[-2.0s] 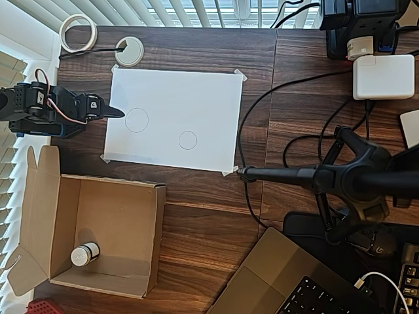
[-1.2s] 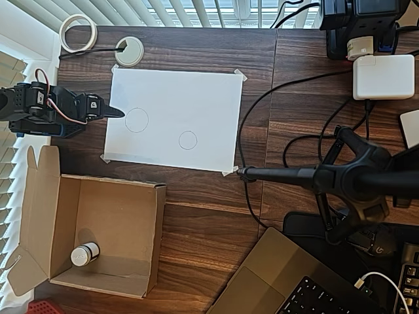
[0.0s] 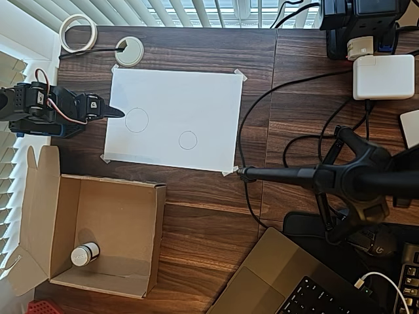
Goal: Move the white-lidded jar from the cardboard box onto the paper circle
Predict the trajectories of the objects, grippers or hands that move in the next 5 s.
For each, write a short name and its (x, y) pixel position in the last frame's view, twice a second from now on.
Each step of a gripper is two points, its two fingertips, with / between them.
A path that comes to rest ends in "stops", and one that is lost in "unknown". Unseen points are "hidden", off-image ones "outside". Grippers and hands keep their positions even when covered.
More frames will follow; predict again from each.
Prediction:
gripper: (124, 116)/(124, 116) (124, 116)/(124, 116) (126, 117)/(140, 109) (122, 125)/(138, 113) (109, 190)/(131, 185) (69, 258)/(95, 256) (56, 290)/(82, 280) (62, 286)/(87, 274) (75, 273)/(98, 261) (80, 266)/(101, 254) (77, 267)/(98, 256)

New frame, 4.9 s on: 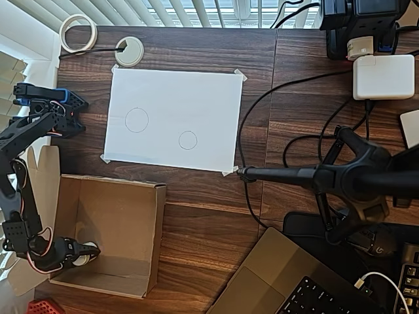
white-lidded jar: (85, 254) (85, 254) (85, 254) (86, 254) (87, 254) (84, 267) (118, 244) (173, 167) (184, 138) stops
gripper: (77, 267)/(98, 256) (77, 267)/(98, 256) (78, 267)/(97, 256) (82, 263)/(98, 254) (85, 262)/(100, 253) (81, 277)/(98, 267) (119, 258)/(134, 242) (183, 183)/(190, 163) (191, 146)/(194, 128) (193, 146)/(195, 129) (191, 149)/(193, 132)

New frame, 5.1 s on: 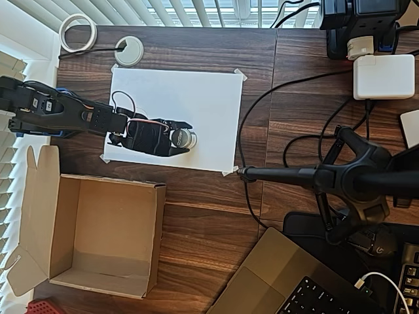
gripper: (191, 149)/(193, 132) (190, 149)/(192, 133) (190, 150)/(192, 134) (190, 150)/(192, 133) (190, 150)/(192, 129) (199, 153)/(204, 129) (181, 142)/(187, 120) (147, 108)/(148, 103) (136, 109)/(136, 109) (130, 111)/(131, 111) (129, 113)/(129, 113)

